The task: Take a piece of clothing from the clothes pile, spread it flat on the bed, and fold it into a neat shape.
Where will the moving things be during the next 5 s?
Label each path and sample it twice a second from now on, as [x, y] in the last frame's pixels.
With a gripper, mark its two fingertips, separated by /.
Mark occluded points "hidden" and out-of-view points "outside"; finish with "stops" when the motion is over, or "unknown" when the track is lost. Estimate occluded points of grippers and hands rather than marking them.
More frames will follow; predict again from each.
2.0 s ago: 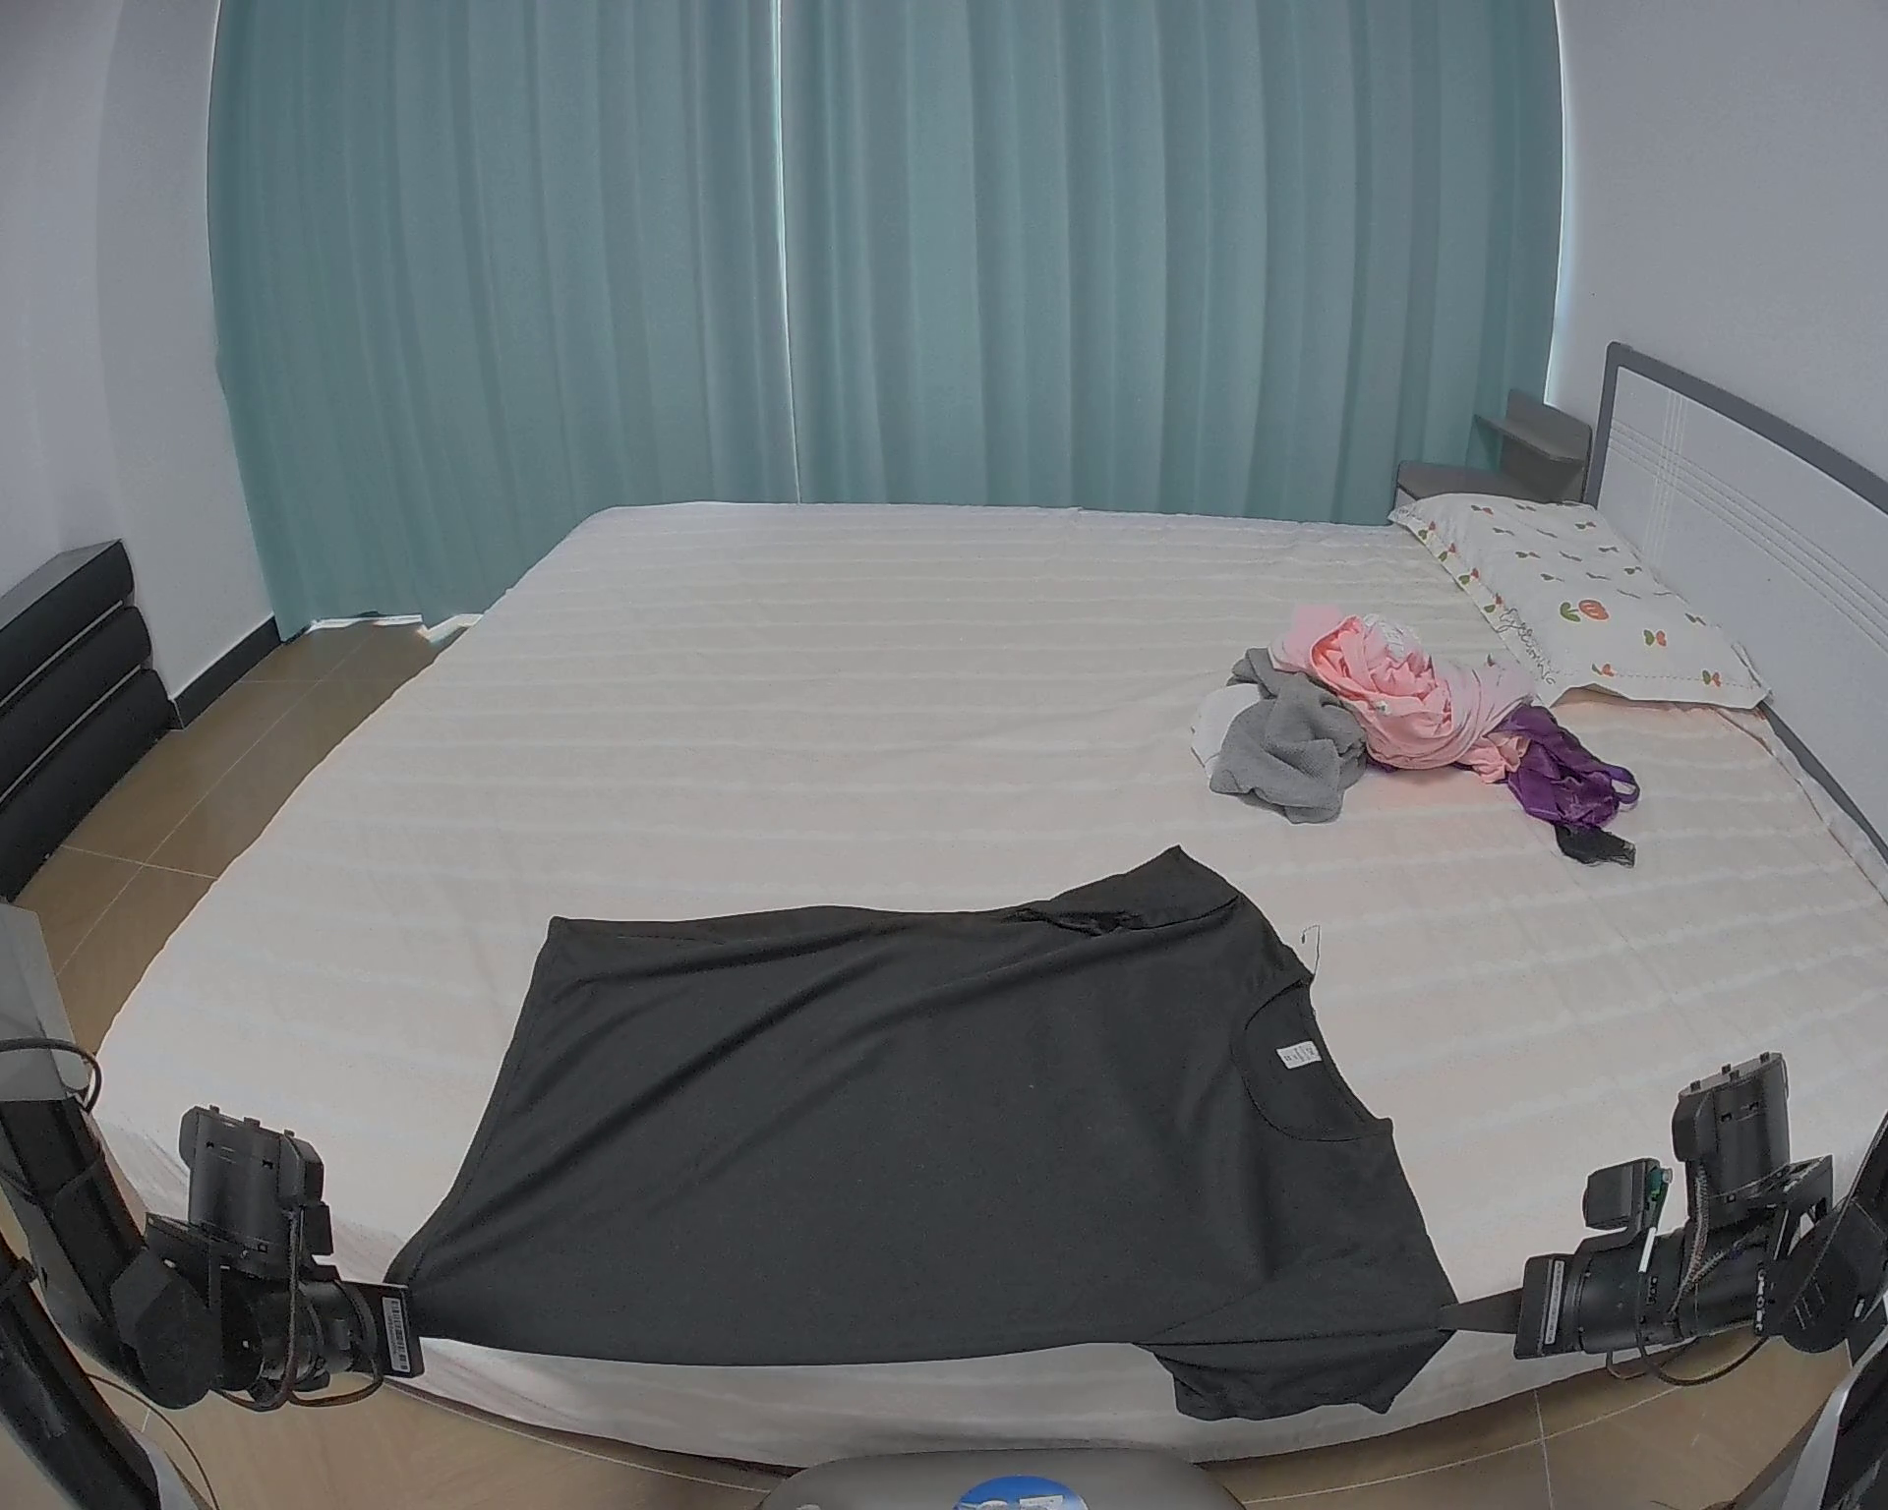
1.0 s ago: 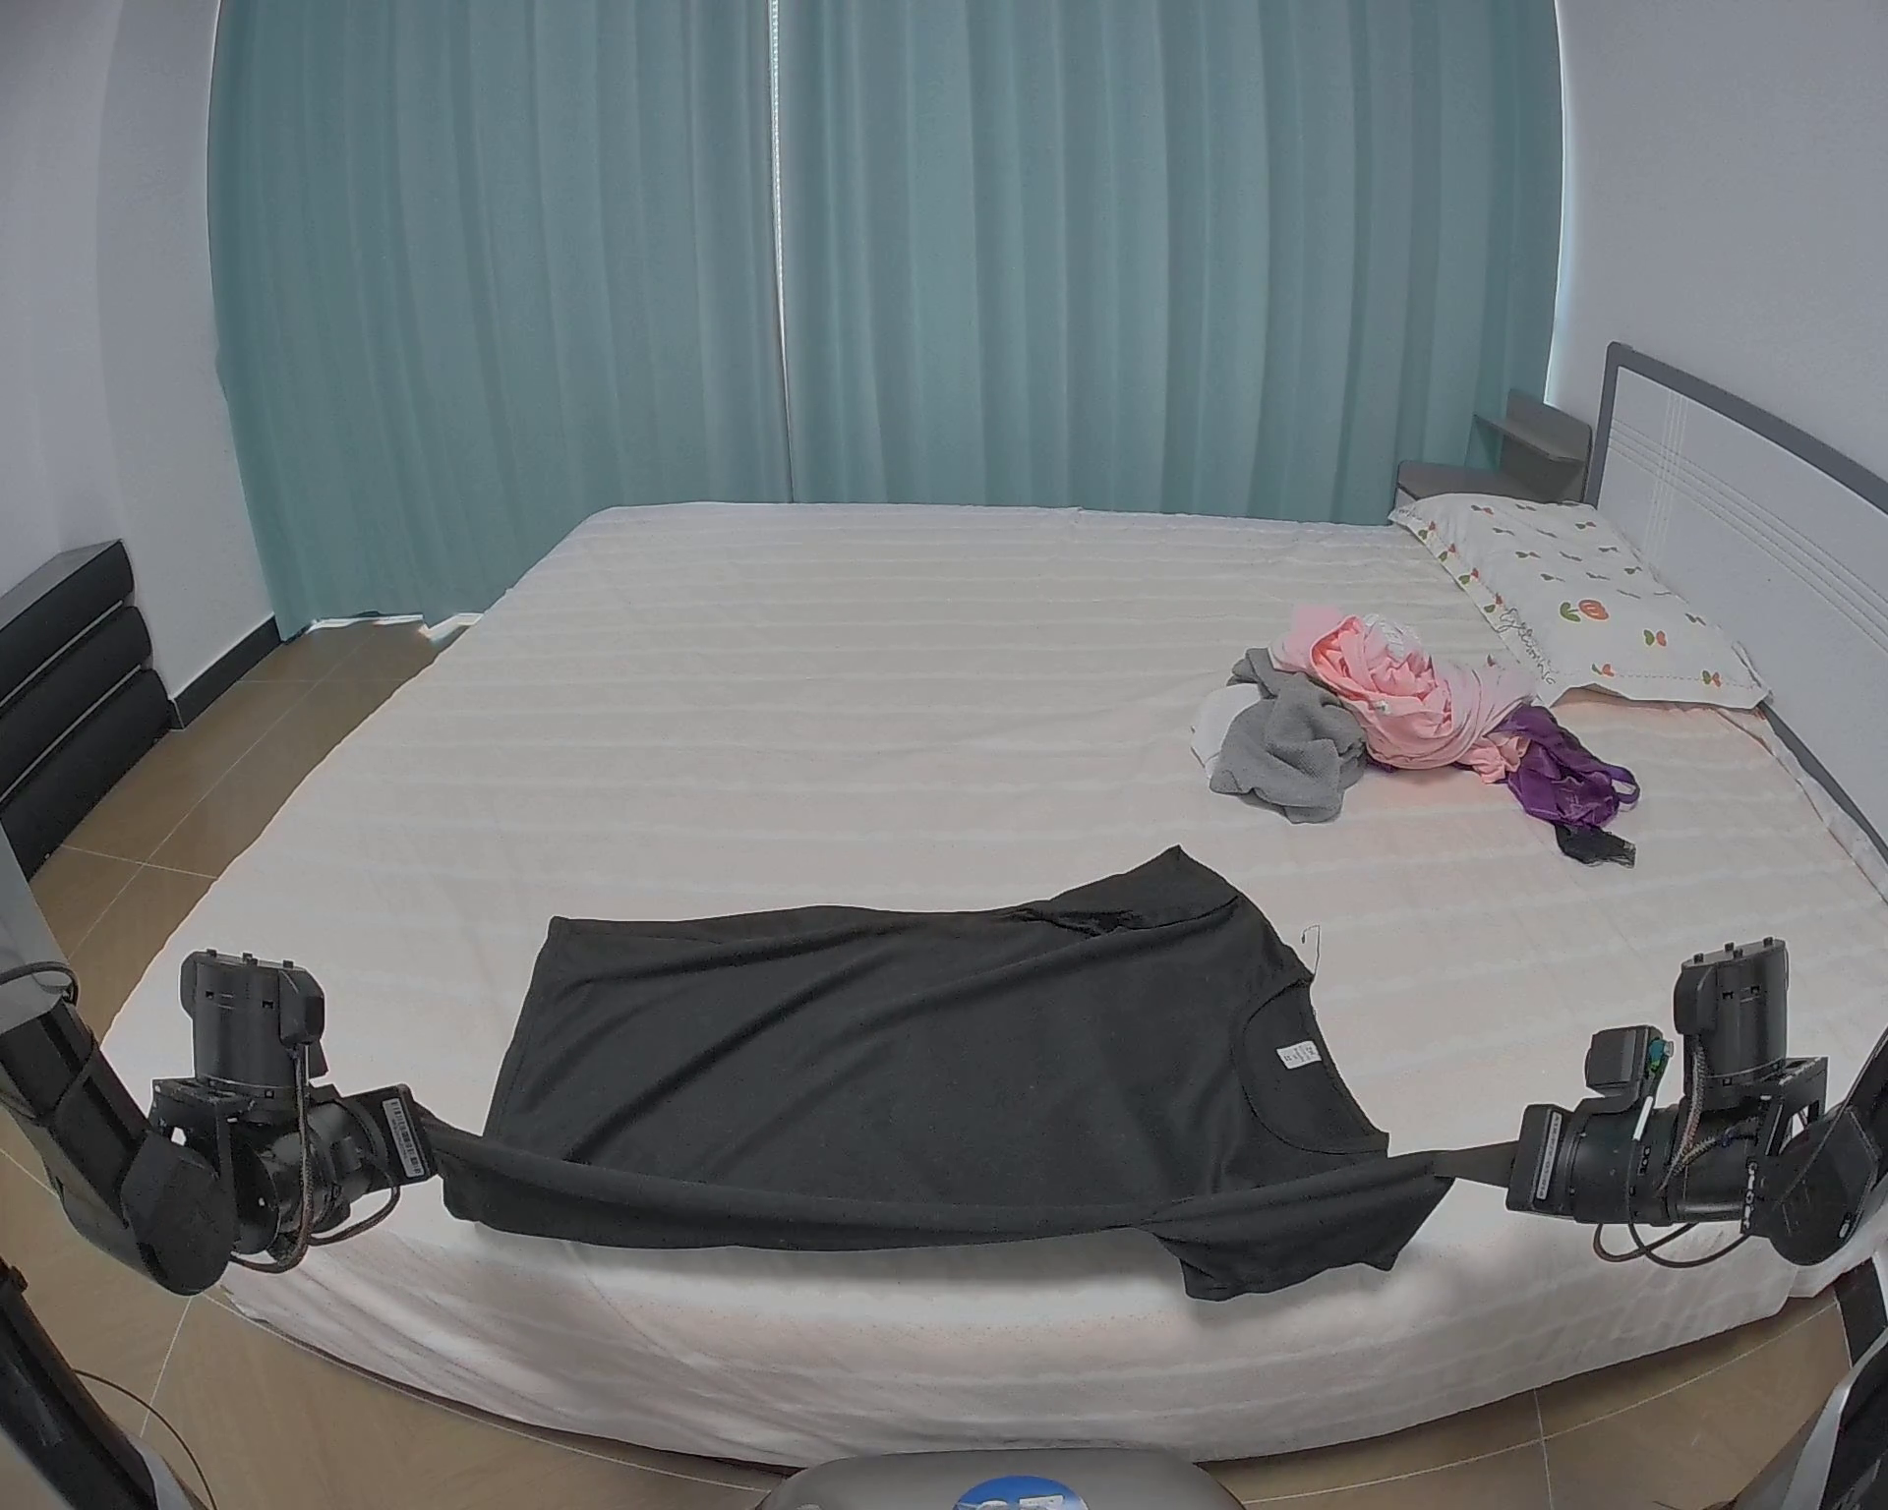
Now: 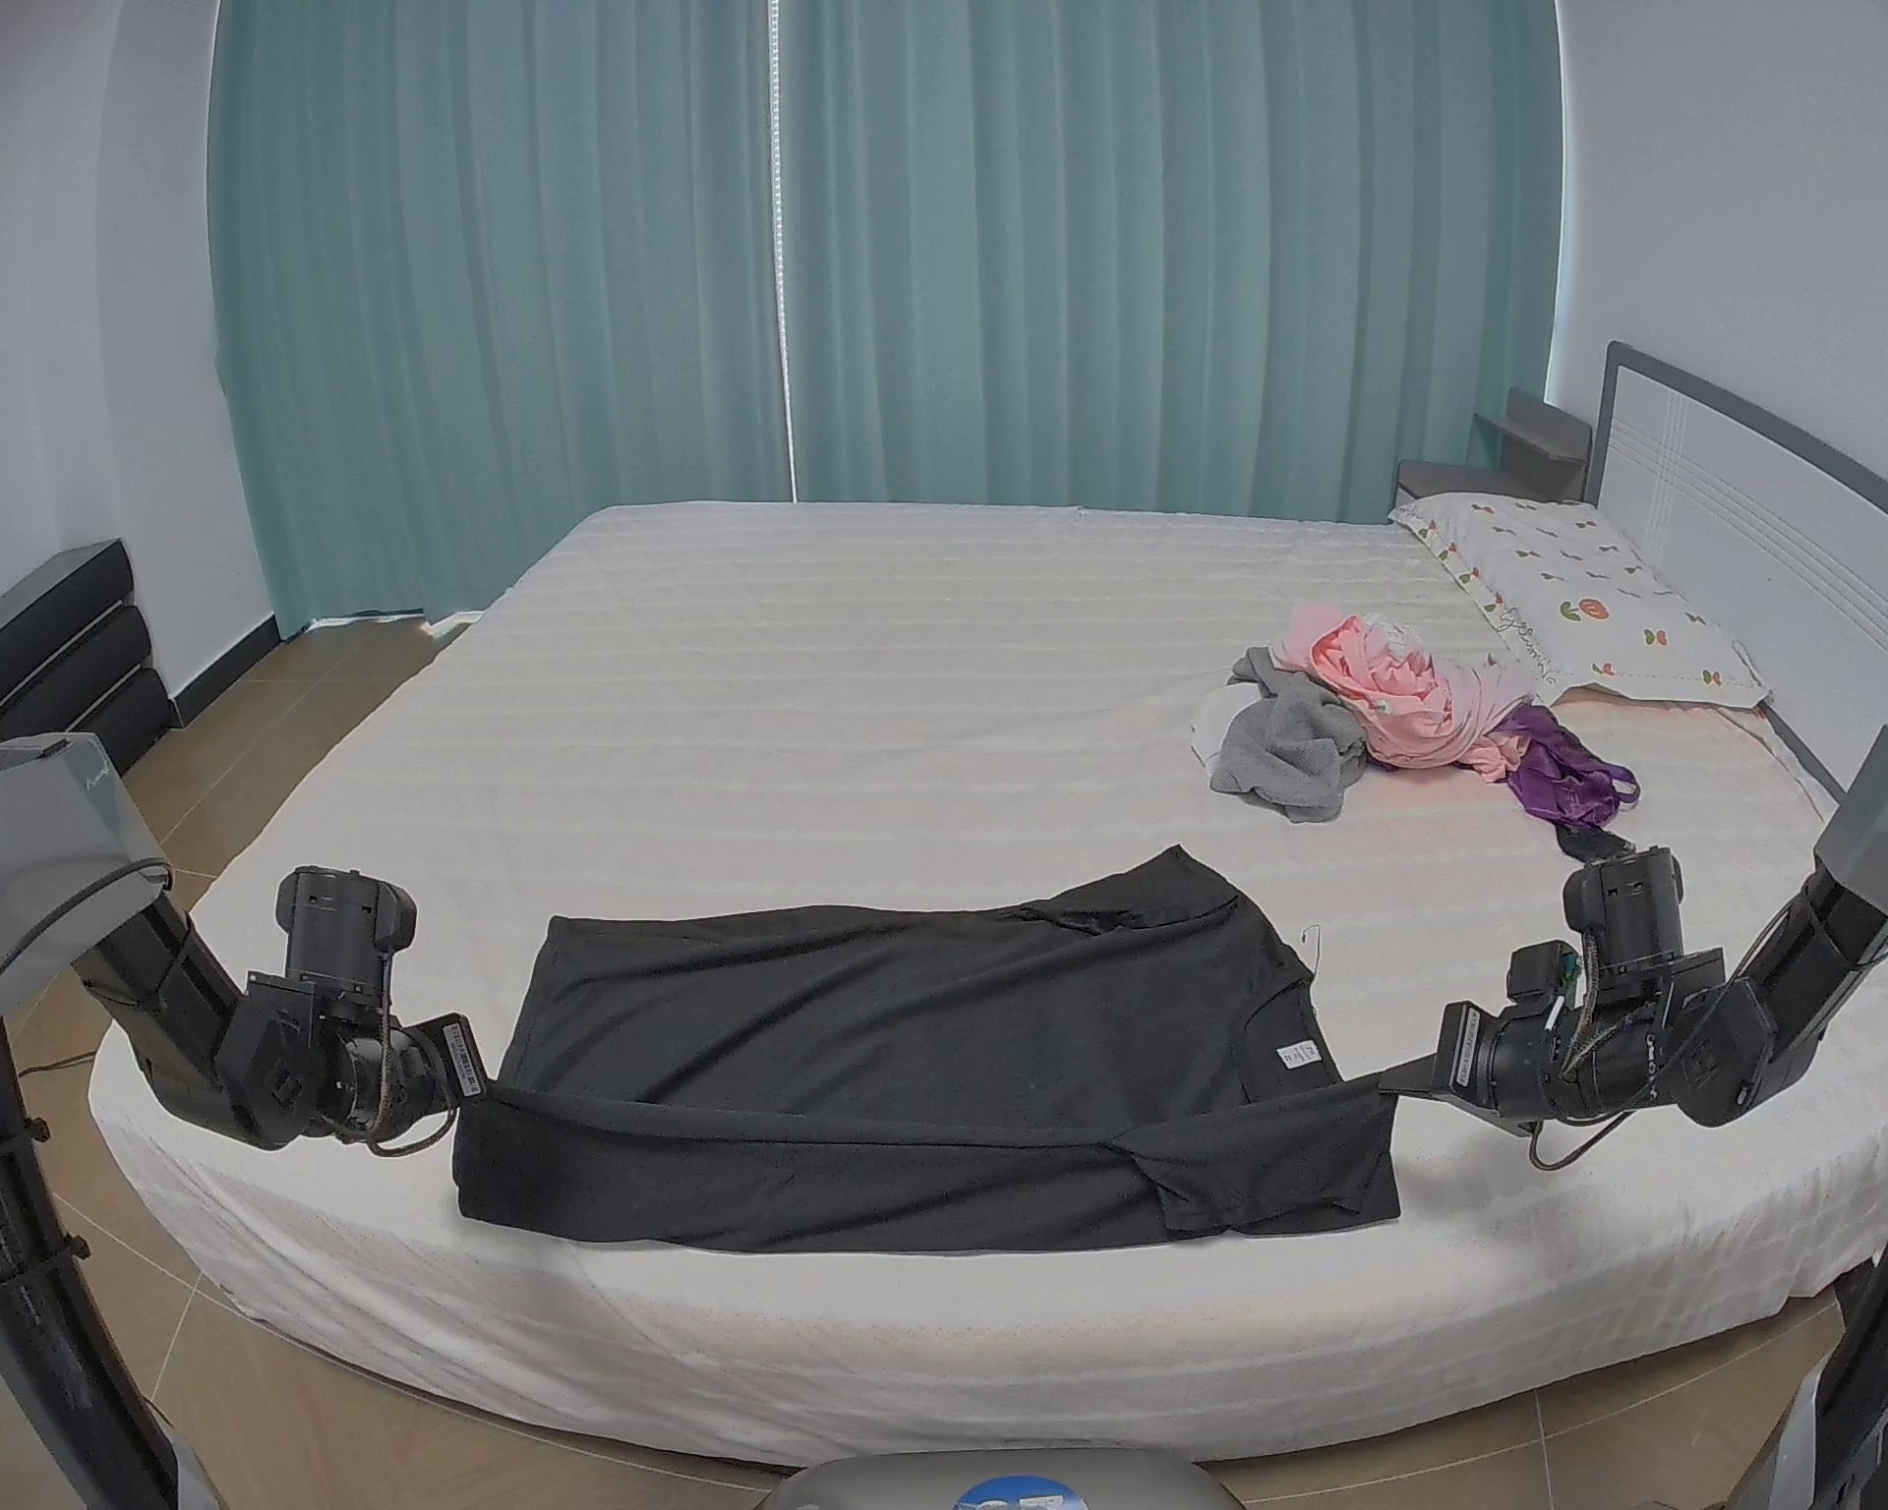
robot's left gripper: [437, 1075]/[444, 1073] [399, 1099]/[405, 1098] [375, 1111]/[381, 1110] [391, 1106]/[397, 1105] [441, 1063]/[448, 1061] [483, 1070]/[490, 1068] [478, 1082]/[515, 1069] [432, 1104]/[537, 1048] [438, 1146]/[532, 1066] stops
robot's right gripper: [1387, 1082]/[1392, 1084] [1413, 1094]/[1418, 1096] [1428, 1121]/[1432, 1123] [1414, 1110]/[1419, 1112] [1368, 1073]/[1373, 1075] [1343, 1065]/[1347, 1068] [1320, 1072]/[1349, 1089] [1295, 1054]/[1374, 1115] [1303, 1074]/[1373, 1148] stops

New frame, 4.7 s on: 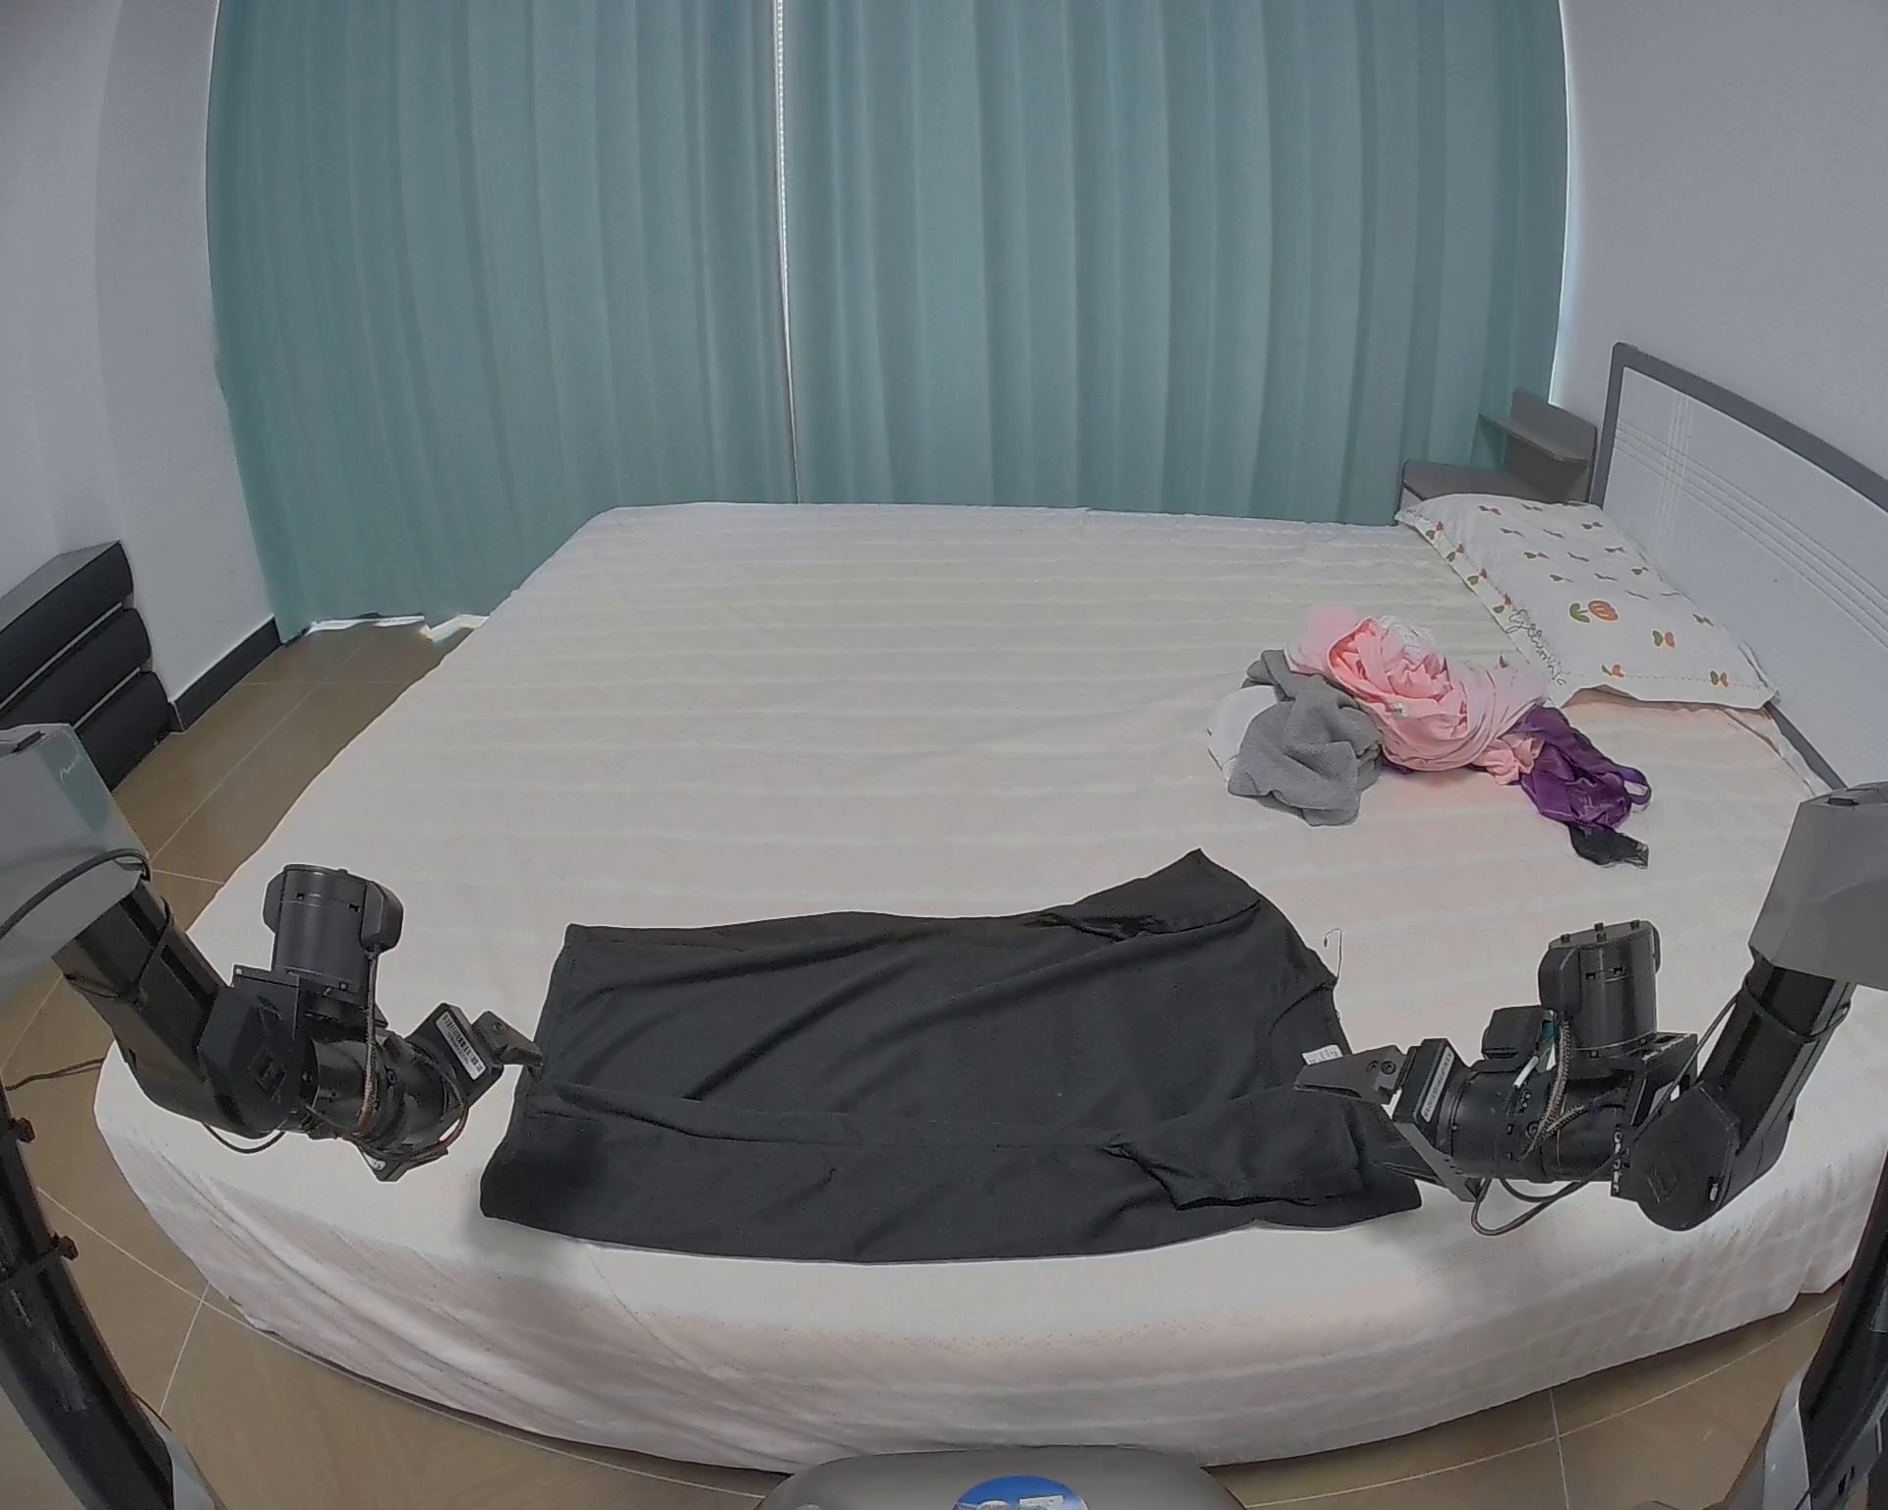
black T-shirt: [959, 1079] [960, 1104] [961, 1129] stops
robot's left gripper: [444, 1142]/[534, 1055] [457, 1144]/[548, 1057] [484, 1157]/[576, 1075] [487, 1158]/[575, 1086] [487, 1127]/[492, 1123] [479, 1124]/[484, 1120] [482, 1125]/[487, 1121] [485, 1128]/[490, 1124] [479, 1117]/[484, 1112] [463, 1119]/[468, 1115] [431, 1144]/[436, 1140]
robot's right gripper: [1305, 1079]/[1375, 1153] [1310, 1076]/[1381, 1150] [1313, 1083]/[1384, 1155] [1312, 1096]/[1388, 1163] [1314, 1099]/[1393, 1158] [1302, 1088]/[1384, 1139] [1279, 1117]/[1362, 1157] [1288, 1134]/[1348, 1154] [1342, 1140]/[1346, 1142] [1387, 1128]/[1391, 1130] [1434, 1149]/[1438, 1151]

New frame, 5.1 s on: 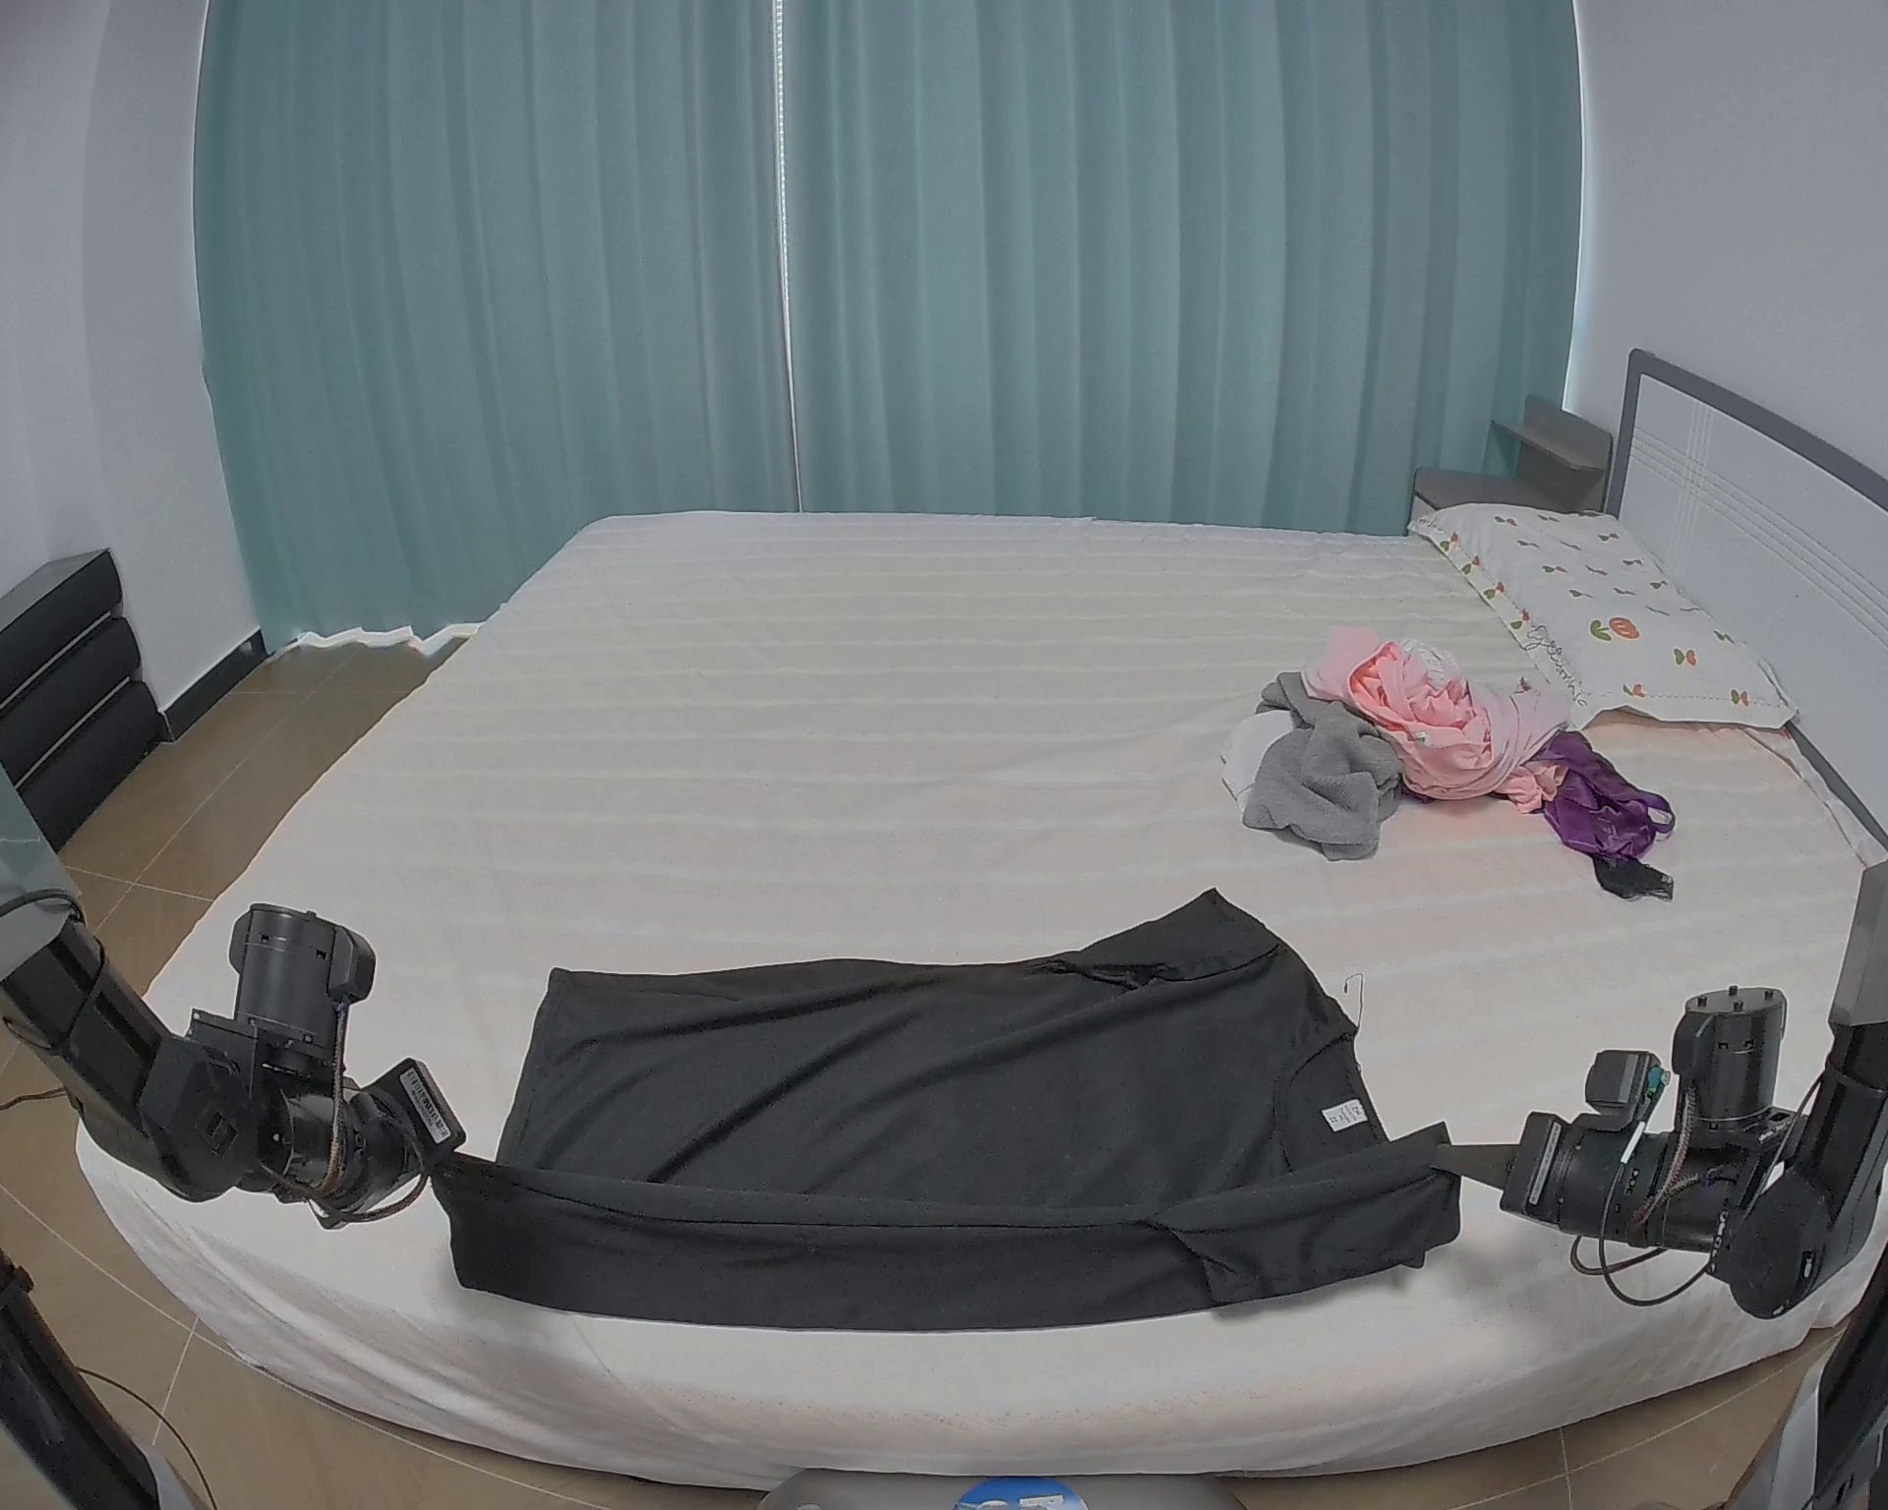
black T-shirt: [956, 1138] [956, 1141] [956, 1141] [956, 1139] [956, 1138] [956, 1138] [956, 1138] [956, 1138] [949, 1138] [926, 1143] [911, 1170]
robot's left gripper: [427, 1151]/[432, 1147] [415, 1185]/[421, 1181] [433, 1157]/[439, 1153] [463, 1148]/[469, 1145] [481, 1154]/[487, 1150] [441, 1186]/[535, 1127] [419, 1185]/[518, 1111] [418, 1181]/[517, 1105] [431, 1178]/[527, 1094] [434, 1171]/[531, 1086] [440, 1152]/[535, 1066]
robot's right gripper: [1439, 1156]/[1443, 1158] [1448, 1163]/[1452, 1165] [1418, 1139]/[1422, 1140] [1379, 1135]/[1384, 1137] [1366, 1134]/[1370, 1136] [1339, 1124]/[1389, 1150] [1340, 1075]/[1405, 1124] [1340, 1093]/[1407, 1142] stops

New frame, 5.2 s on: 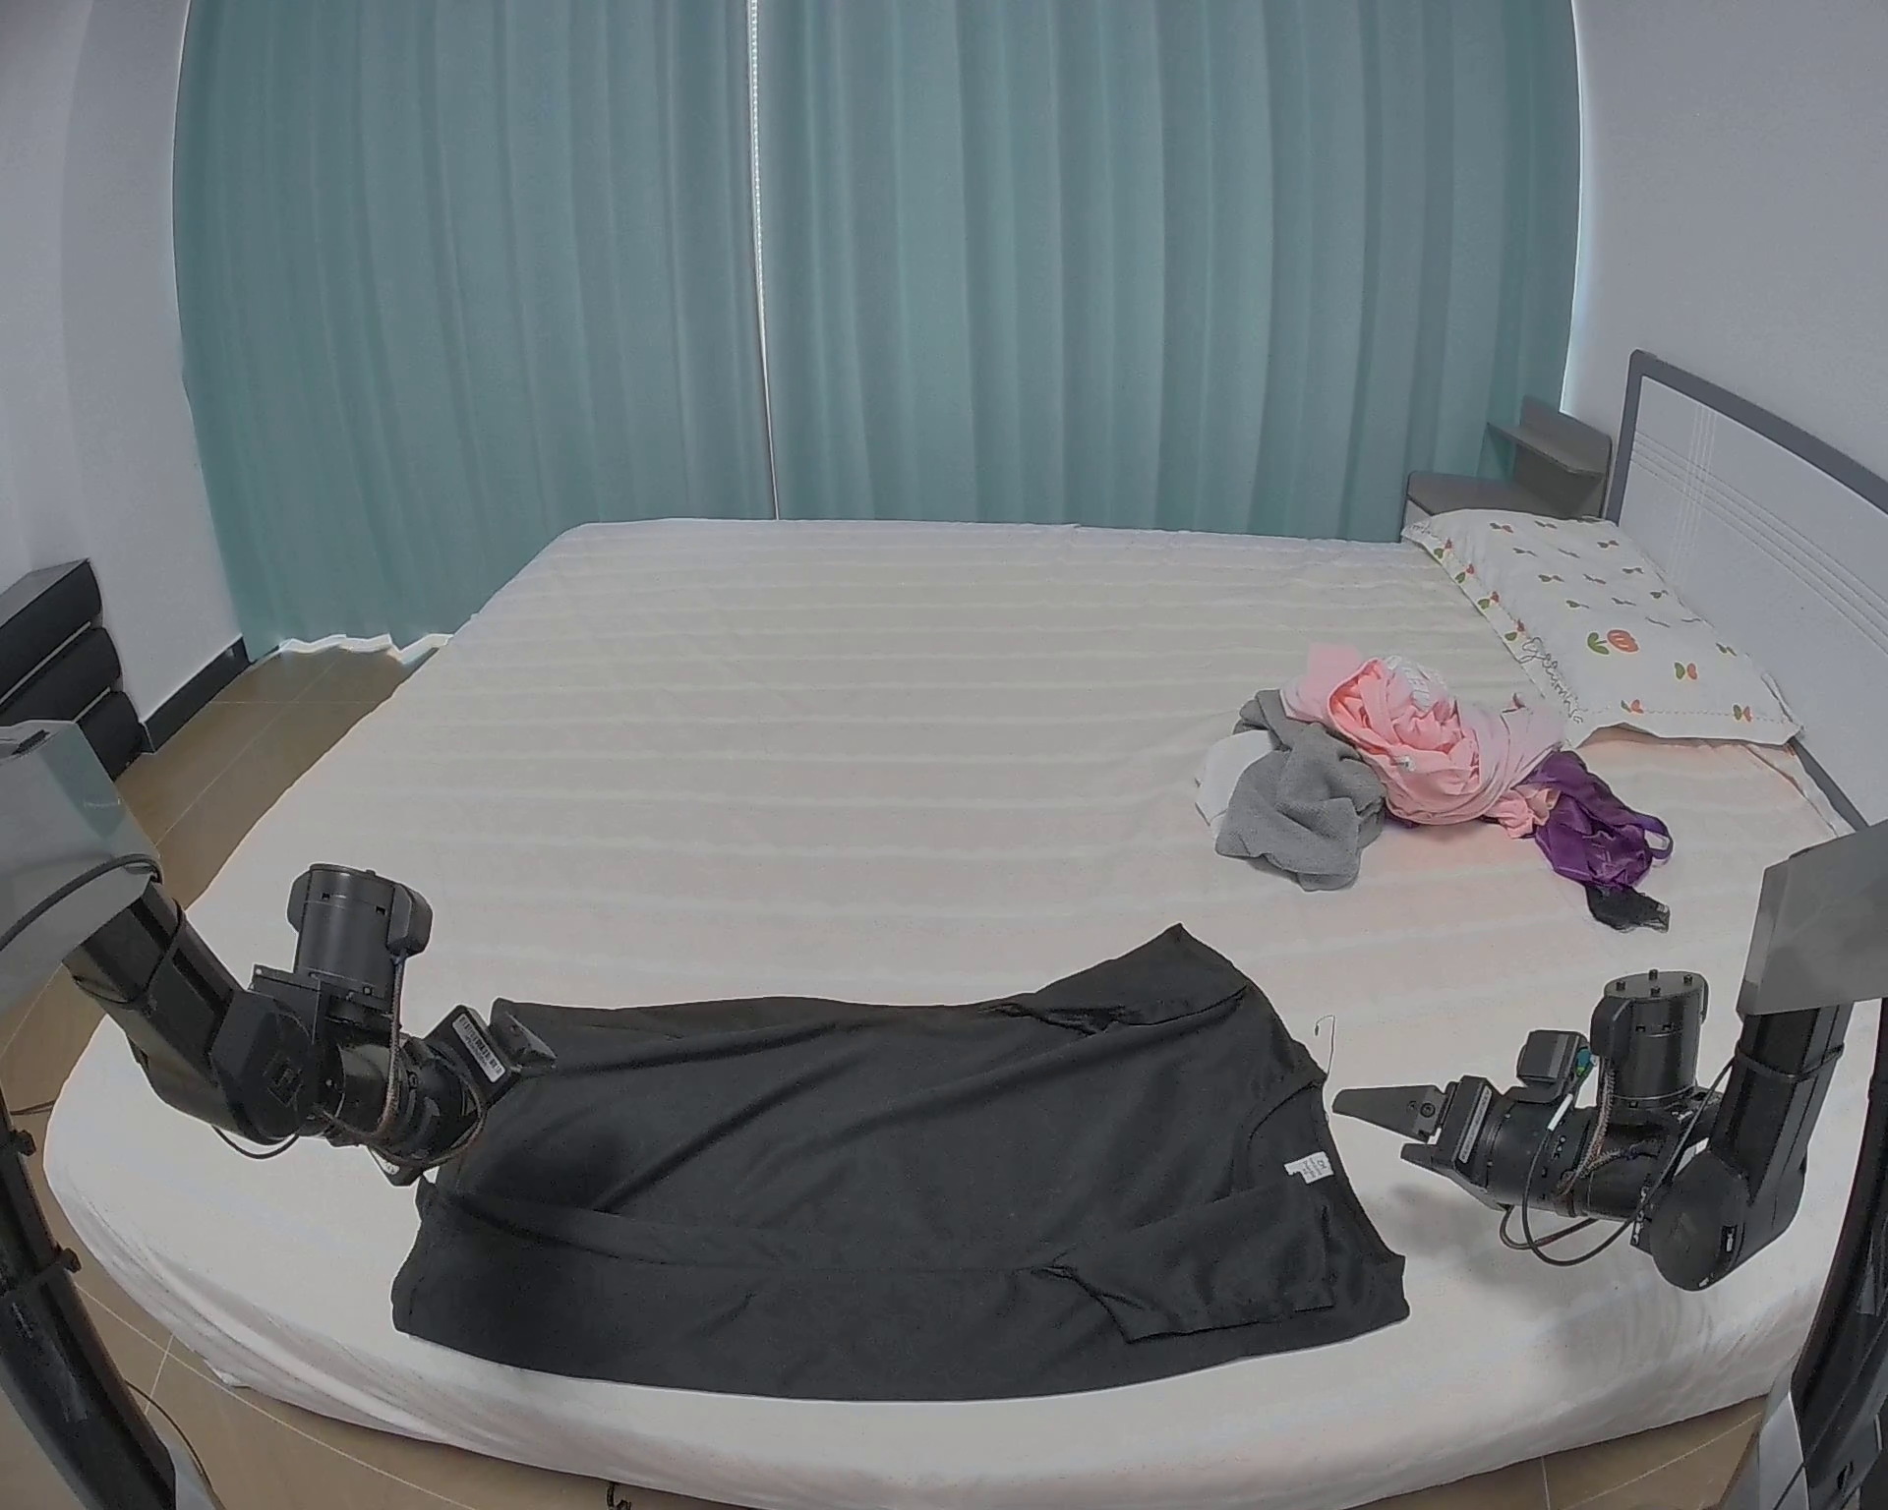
robot's left gripper: [449, 1146]/[542, 1057] [445, 1025]/[535, 942] [484, 980]/[569, 911] [483, 1007]/[566, 941] [486, 1014]/[567, 948] [500, 985]/[504, 981] [465, 972]/[470, 968] [469, 972]/[472, 968] [470, 982]/[474, 978] stops
robot's right gripper: [1339, 1102]/[1406, 1151] [1334, 1109]/[1399, 1160] [1323, 1119]/[1383, 1176] [1325, 1118]/[1378, 1183] [1321, 1129]/[1375, 1193] [1321, 1130]/[1375, 1194] [1321, 1131]/[1375, 1194] [1311, 1094]/[1369, 1157] [1202, 971]/[1281, 1040] [1098, 952]/[1192, 1021] [1077, 962]/[1168, 1030]

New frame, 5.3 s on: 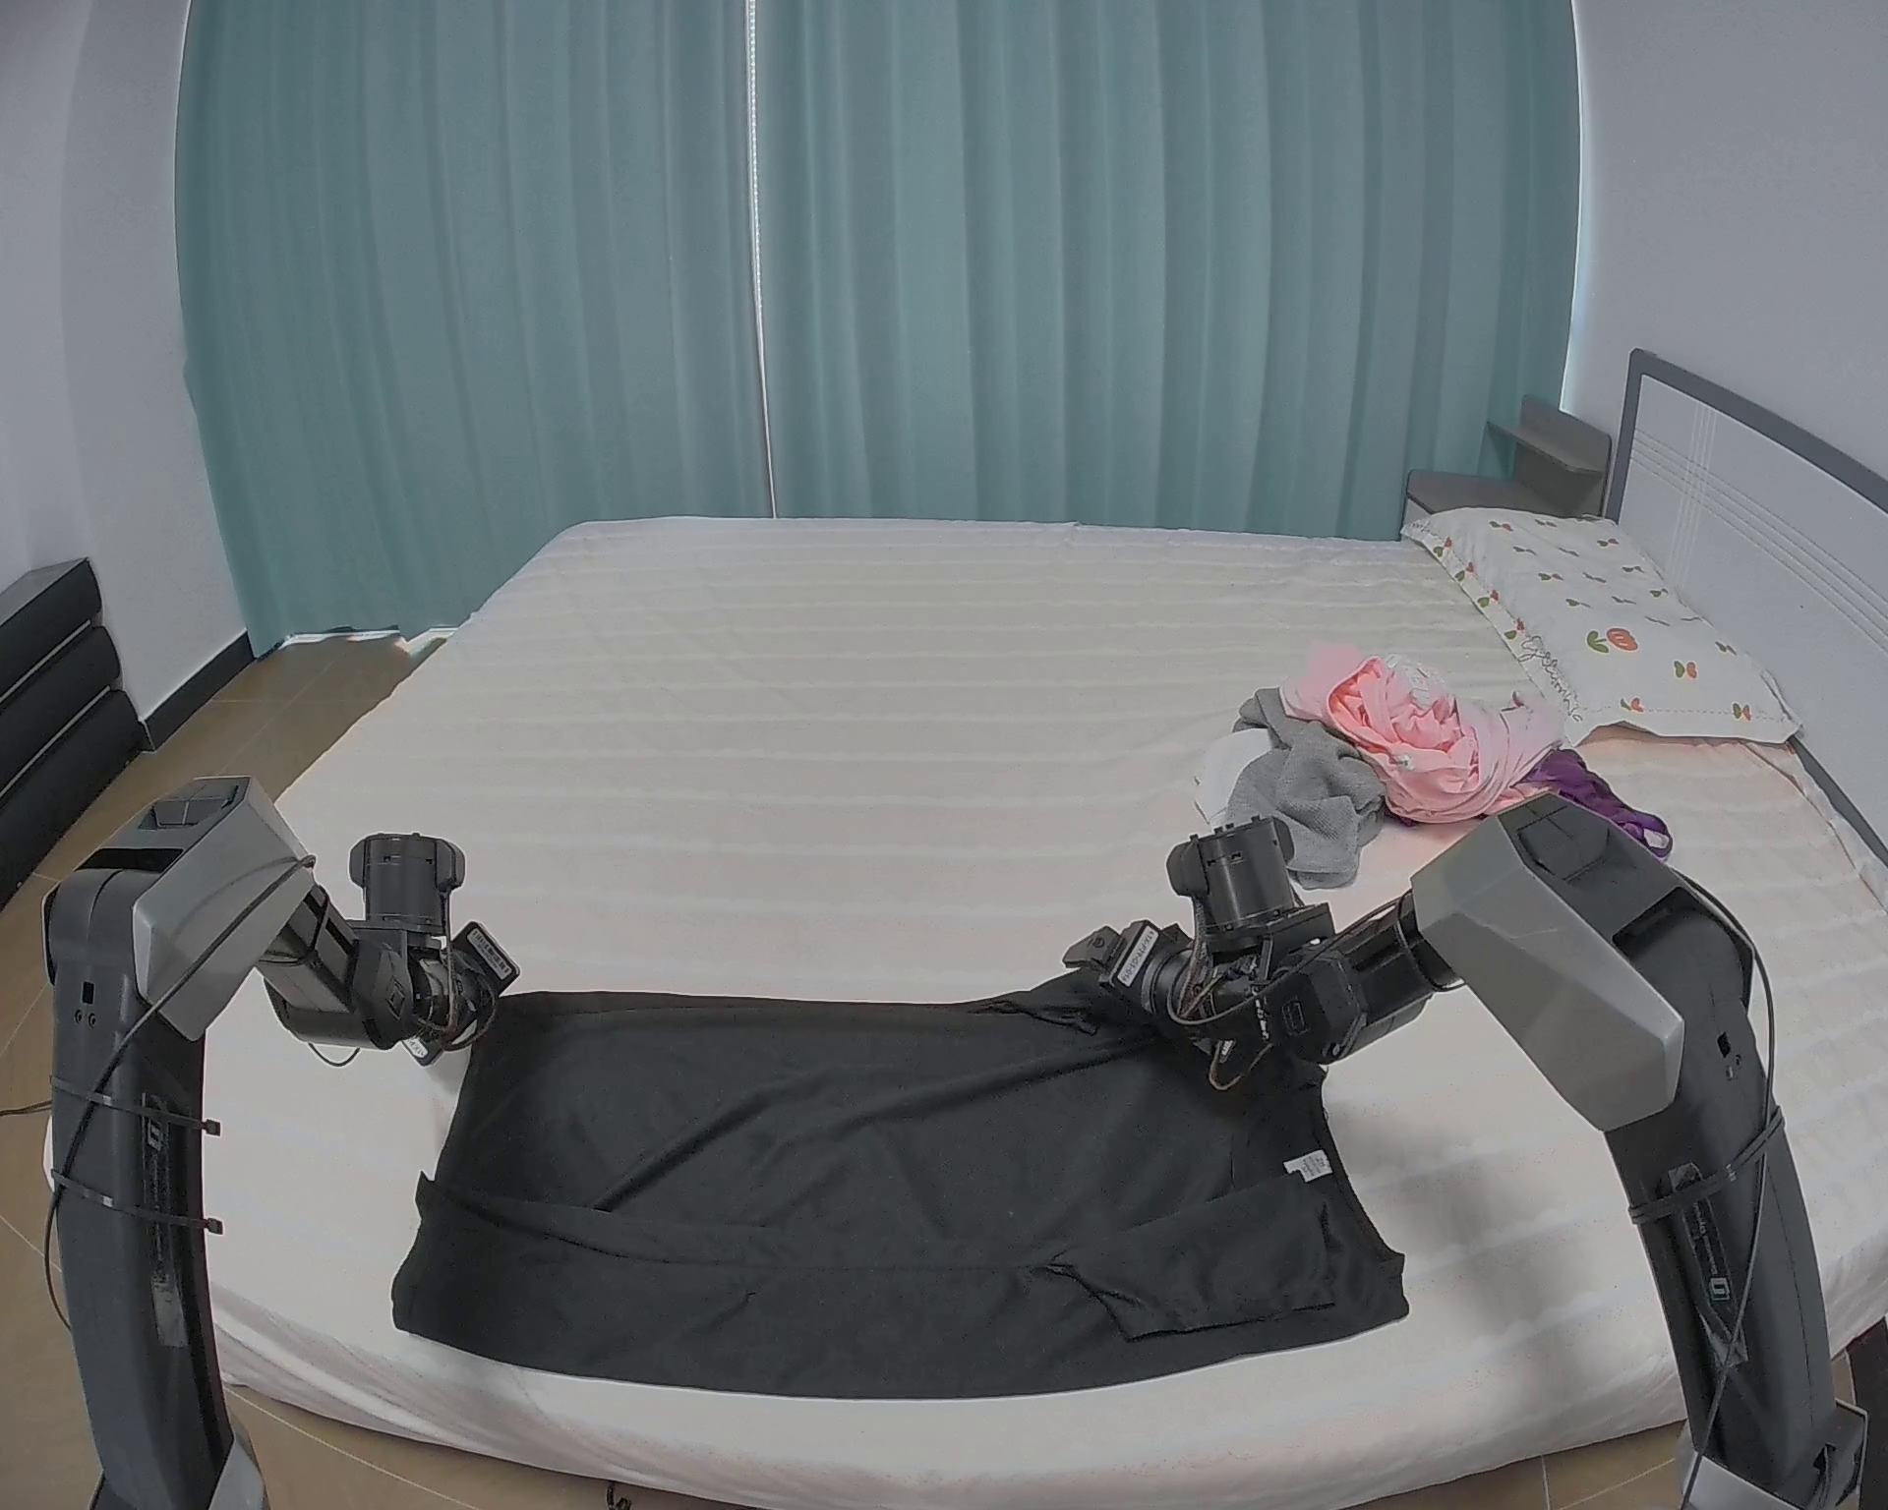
black T-shirt: [900, 1180] [905, 1173] [906, 1171] [906, 1171] [906, 1171] [904, 1168] [897, 1160] [892, 1151] stops
robot's left gripper: [476, 992]/[480, 988] [477, 992]/[481, 988] [475, 990]/[479, 986] [474, 989]/[478, 985] [474, 990]/[478, 986] [469, 974]/[472, 970] [456, 948]/[460, 943] [448, 935]/[452, 931] [436, 918]/[440, 913] [435, 925]/[439, 921] [436, 909]/[439, 904]
robot's right gripper: [1077, 959]/[1168, 1026] [1061, 790]/[1133, 869] [1156, 822]/[1235, 891] [1182, 909]/[1266, 966] [1217, 950]/[1237, 963] [1241, 933]/[1246, 936] [1267, 905]/[1271, 909] [1285, 890]/[1290, 894] [1277, 899]/[1280, 903] [1286, 903]/[1291, 907] [1292, 886]/[1296, 890]

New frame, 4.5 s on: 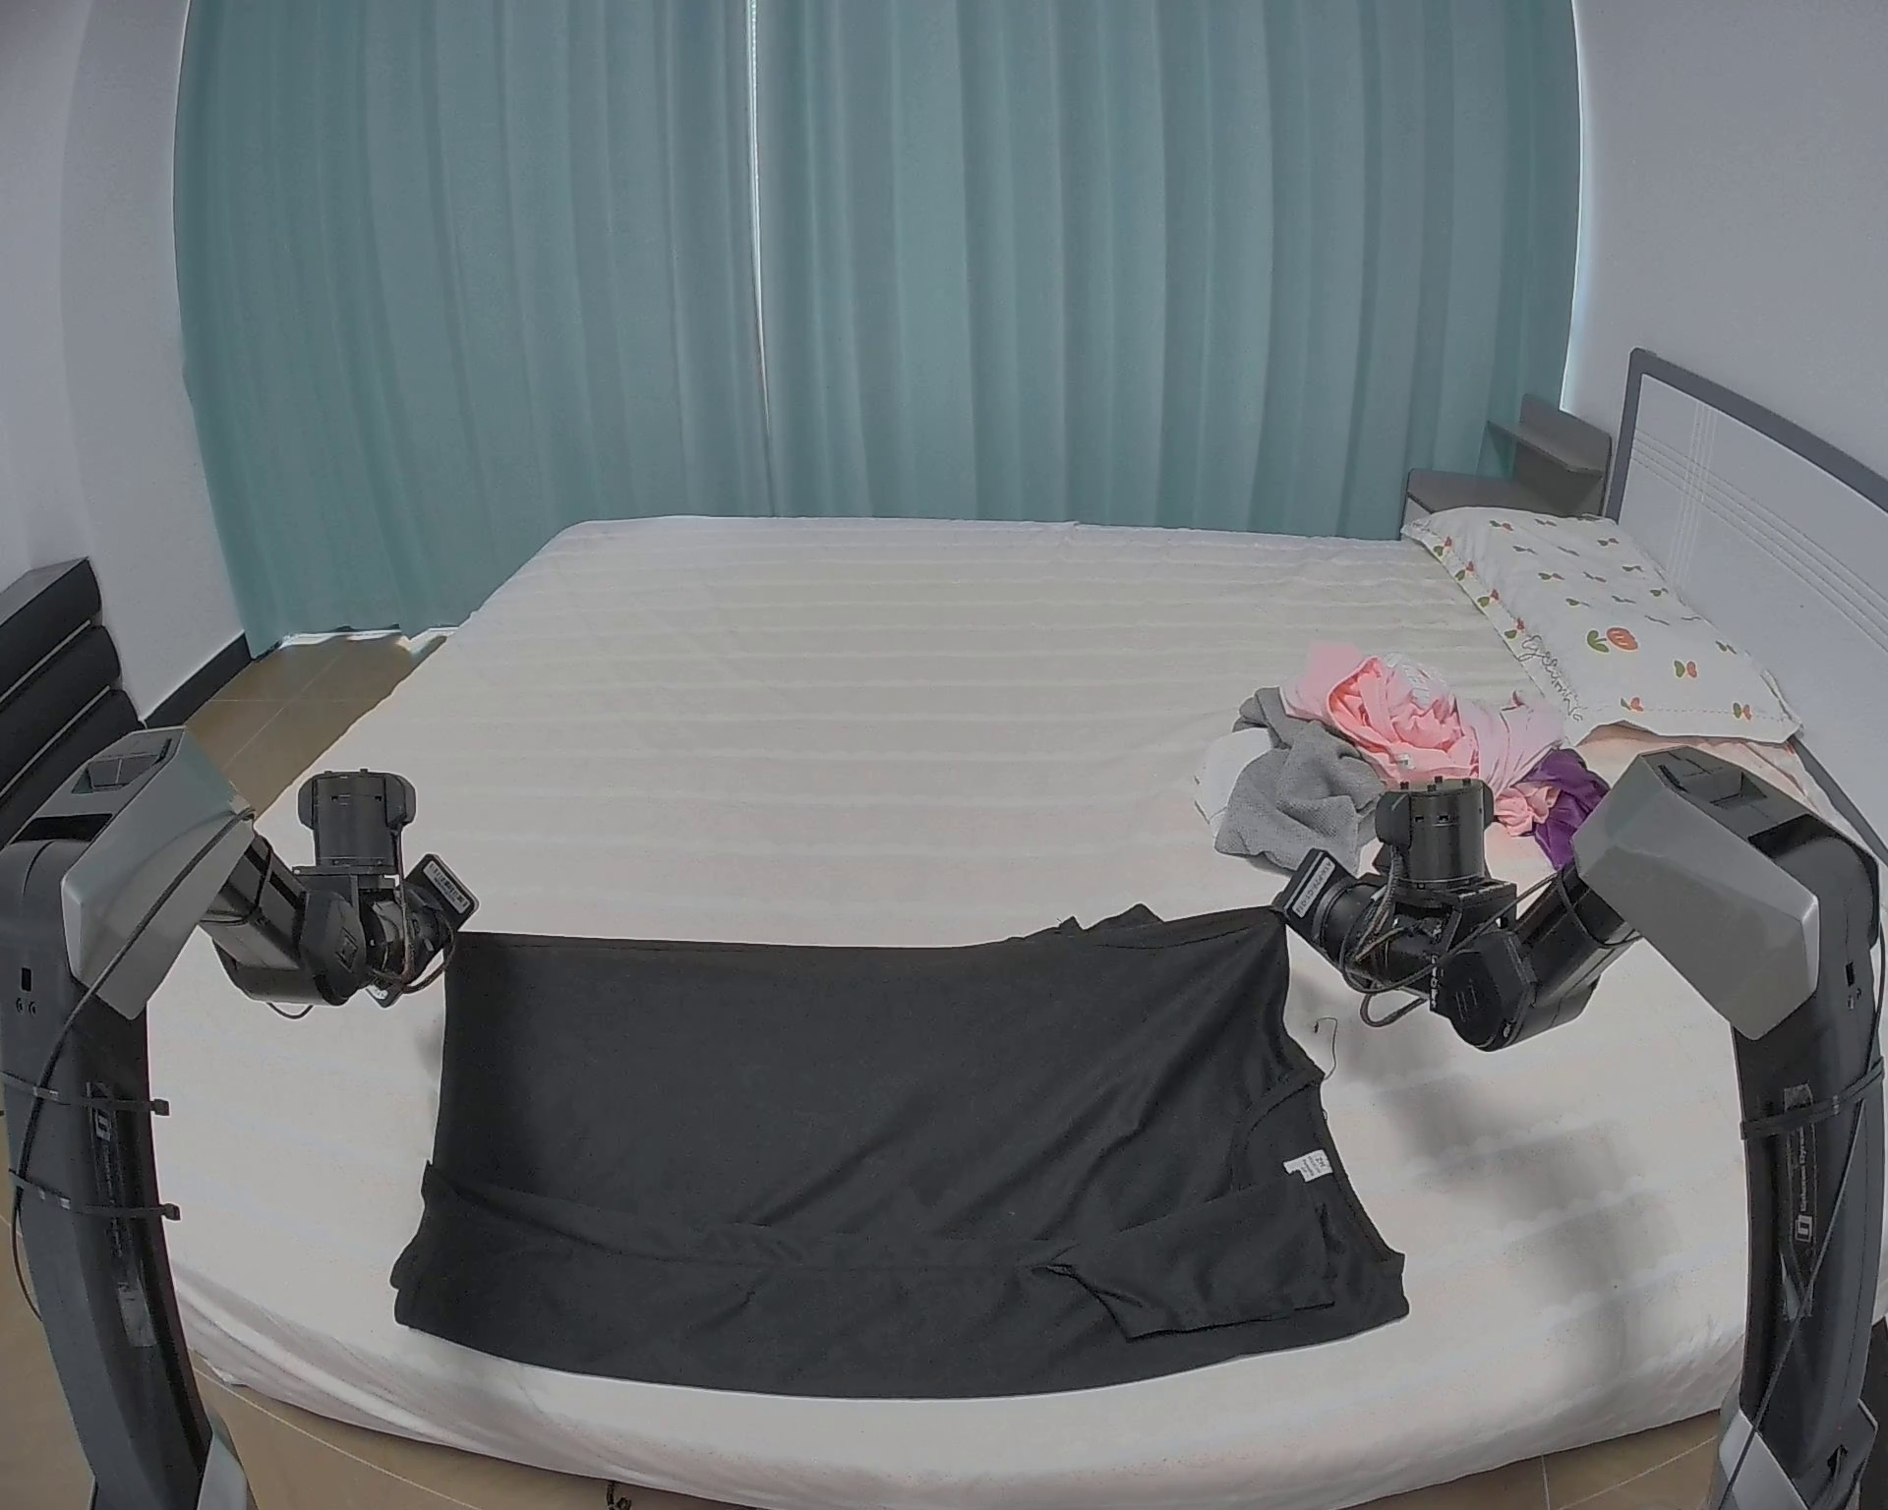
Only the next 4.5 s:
black T-shirt: [888, 1150] [885, 1141] [888, 1159] [897, 1187] [906, 1215] stops
robot's left gripper: [435, 925]/[439, 921] [436, 909]/[439, 904] [430, 941]/[435, 937] [419, 1012]/[424, 1008] [410, 1094]/[415, 1091] [416, 1152]/[422, 1149] [381, 1183]/[472, 1129] [394, 1094]/[481, 1025] [438, 1102]/[499, 1054] [443, 1064]/[447, 1061]
robot's right gripper: [1286, 903]/[1291, 907] [1292, 886]/[1296, 890] [1298, 923]/[1302, 927] [1316, 994]/[1320, 998] [1333, 1070]/[1337, 1073] [1331, 1116]/[1336, 1119] [1292, 1108]/[1358, 1140] [1265, 1021]/[1348, 1084] stops

